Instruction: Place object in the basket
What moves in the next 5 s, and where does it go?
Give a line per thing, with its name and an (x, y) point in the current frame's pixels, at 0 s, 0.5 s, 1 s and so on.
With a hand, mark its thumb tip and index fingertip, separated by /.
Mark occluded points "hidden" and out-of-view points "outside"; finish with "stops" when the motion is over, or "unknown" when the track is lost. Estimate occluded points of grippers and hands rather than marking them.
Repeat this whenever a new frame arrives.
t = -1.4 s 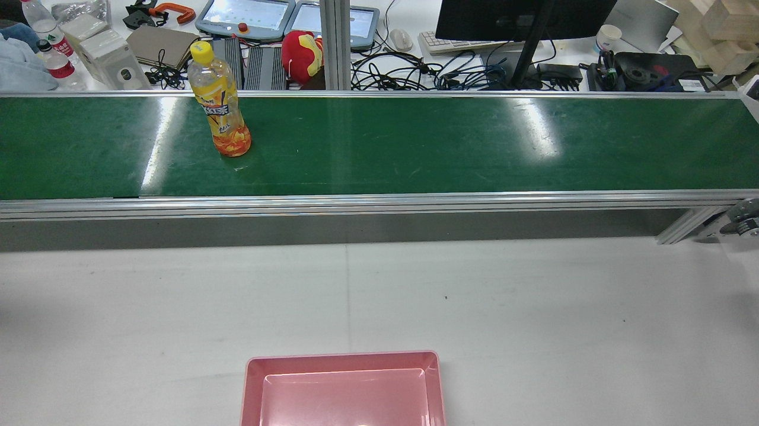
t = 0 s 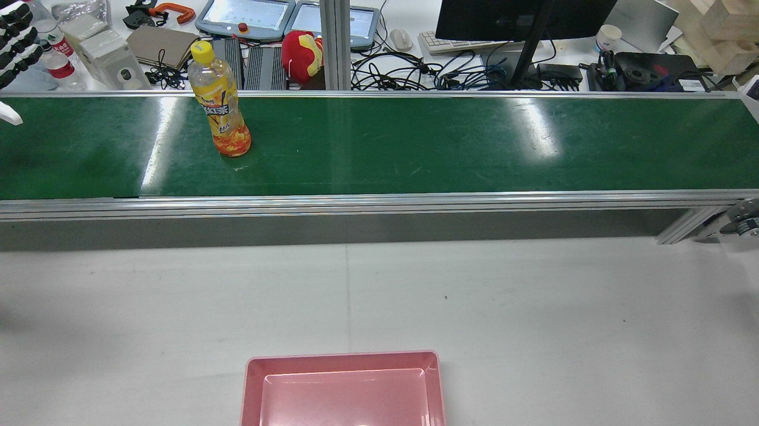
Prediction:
orange drink bottle with yellow cap: (219, 102) (219, 102) (219, 102) (219, 102) (219, 102) (219, 102) (220, 104) (220, 106) (230, 106) (278, 154) (334, 252)
five-fingered robot hand: (20, 122)/(25, 5) (71, 131)/(73, 16) (122, 140)/(121, 28) (170, 152)/(166, 43) (203, 145)/(196, 40) (223, 139)/(219, 37) (234, 127)/(231, 55) (243, 114)/(240, 77) (256, 110)/(254, 87) (305, 161)/(304, 141) (361, 268)/(368, 242)

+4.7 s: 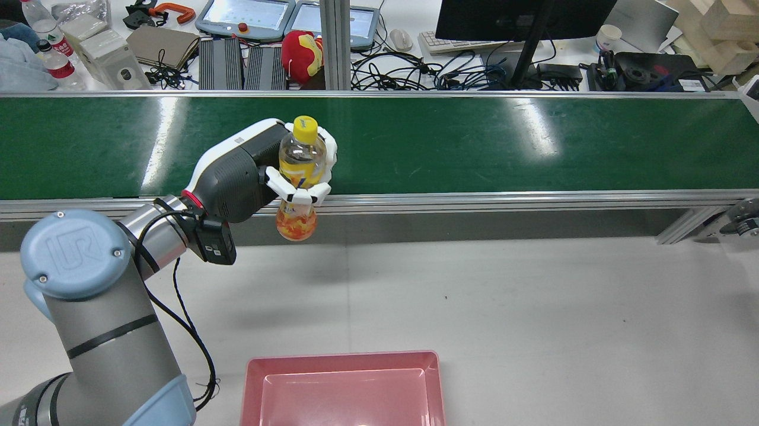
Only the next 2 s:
orange drink bottle with yellow cap: (301, 180) (352, 291) (379, 377) (352, 405) (340, 407)
five-fingered robot hand: (328, 188)/(328, 170) (379, 311)/(389, 282) (403, 403)/(420, 375) (350, 425)/(389, 406) (327, 425)/(393, 400)

